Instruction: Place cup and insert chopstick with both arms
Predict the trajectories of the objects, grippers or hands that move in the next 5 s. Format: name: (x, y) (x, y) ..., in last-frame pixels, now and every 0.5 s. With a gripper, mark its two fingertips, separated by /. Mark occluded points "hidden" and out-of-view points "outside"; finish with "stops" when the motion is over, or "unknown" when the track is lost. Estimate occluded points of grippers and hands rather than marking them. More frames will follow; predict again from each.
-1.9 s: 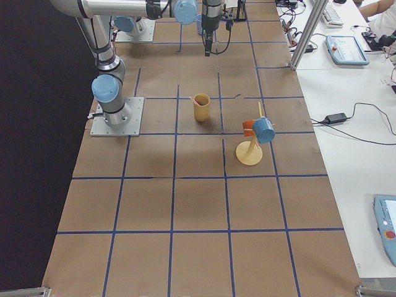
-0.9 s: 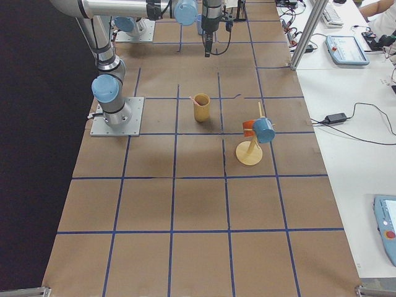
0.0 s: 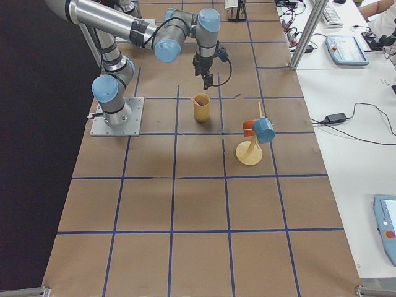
pink chopstick: (198, 104) (198, 104) (198, 104) (198, 104) (198, 104) (198, 104) (198, 105) (199, 106) (199, 105) (200, 101) (203, 96)
robot's left gripper: outside outside outside outside (205, 0)/(205, 7) (204, 3)/(204, 10) (204, 7)/(204, 14) (202, 11)/(202, 18) (201, 15)/(201, 20) (203, 17)/(203, 17) (210, 20)/(210, 21)
robot's right gripper: (198, 75)/(205, 89) (188, 90)/(197, 103) (182, 100)/(191, 112) (183, 101)/(192, 113) (187, 98)/(194, 110) (189, 97)/(195, 109) (188, 100)/(193, 109) (189, 102)/(192, 107) (191, 103)/(192, 105) (193, 100)/(193, 101) (194, 91)/(195, 93)

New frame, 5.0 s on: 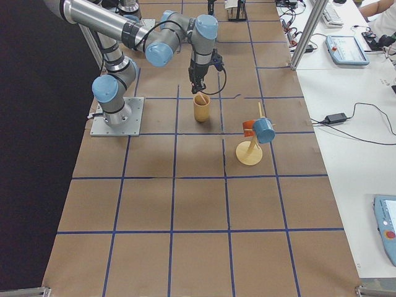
pink chopstick: (202, 97) (206, 89) (209, 83) (211, 78) (214, 68) (211, 56) (209, 49) (207, 42) (210, 40) (213, 37) (216, 39)
robot's left gripper: (209, 19)/(209, 20) (217, 34)/(217, 35) (217, 47)/(217, 47) (217, 50)/(217, 51) (219, 34)/(220, 41) (216, 6)/(217, 13) outside outside stops
robot's right gripper: (194, 92)/(194, 93) (196, 83)/(197, 84) (199, 77)/(199, 78) (205, 70)/(206, 71) (207, 60)/(207, 61) (204, 47)/(204, 48) (201, 37)/(201, 38) (202, 32)/(202, 34) (203, 26)/(202, 28) (206, 25)/(206, 27) (211, 28)/(210, 29)

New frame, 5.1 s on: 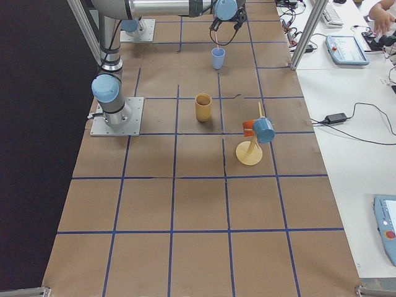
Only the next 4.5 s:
pink chopstick: (217, 40) (216, 42) (215, 45) (215, 49) (214, 52) stops
robot's right gripper: (211, 29)/(211, 30) (211, 31)/(210, 33) (210, 32)/(209, 33) (210, 34)/(209, 35) (214, 29)/(209, 38) (215, 30)/(212, 42) (205, 38)/(206, 48) (204, 48)/(205, 60) (203, 46)/(204, 58) (202, 44)/(202, 56)

